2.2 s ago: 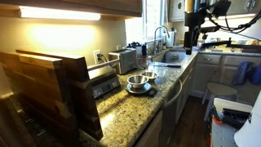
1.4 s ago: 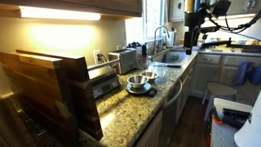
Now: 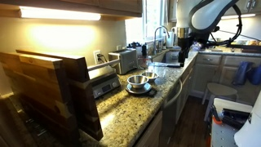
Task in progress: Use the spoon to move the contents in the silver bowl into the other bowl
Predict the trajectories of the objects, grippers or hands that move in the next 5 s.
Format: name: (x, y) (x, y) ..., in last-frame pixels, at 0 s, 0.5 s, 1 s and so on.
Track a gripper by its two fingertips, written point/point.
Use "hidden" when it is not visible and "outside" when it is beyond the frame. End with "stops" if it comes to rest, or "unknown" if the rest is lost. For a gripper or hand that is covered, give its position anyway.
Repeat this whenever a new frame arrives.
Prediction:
gripper: (185, 58)/(182, 66) (184, 58)/(181, 66) (179, 61)/(174, 69) (172, 64)/(168, 71) (171, 66)/(168, 73) (171, 72)/(167, 78) (170, 73)/(165, 79) (168, 72)/(162, 78) (166, 74)/(161, 78) stops

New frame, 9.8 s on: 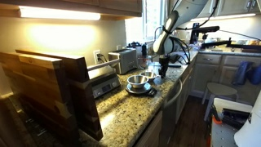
metal spoon: (165, 78) (165, 77) (166, 77) (168, 75) (168, 71) (165, 67) (161, 67) (160, 67) (159, 70) (158, 71) (160, 73)
gripper: (164, 76)/(162, 78) (164, 76)/(163, 77) (164, 76)/(164, 76) (167, 74)/(167, 75) (168, 70)/(167, 71) (165, 67)/(165, 67) (162, 66)/(161, 67) (160, 67)/(160, 67) (158, 69)/(158, 70) (157, 71)/(157, 71) (159, 73)/(159, 74)

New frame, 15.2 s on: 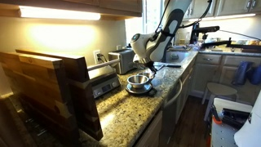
yellow food pieces: hidden hidden hidden (148, 77) (148, 77) (148, 76) (148, 76) (148, 76) (147, 75) (146, 73) (146, 72)
gripper: (154, 73)/(155, 73) (154, 73)/(154, 74) (155, 73)/(155, 73) (156, 72)/(156, 72) (156, 72)/(156, 72) (156, 71)/(157, 72) (157, 71)/(157, 72) (156, 70)/(157, 71) (156, 70)/(156, 70) (155, 68)/(156, 68) (155, 67)/(156, 67)

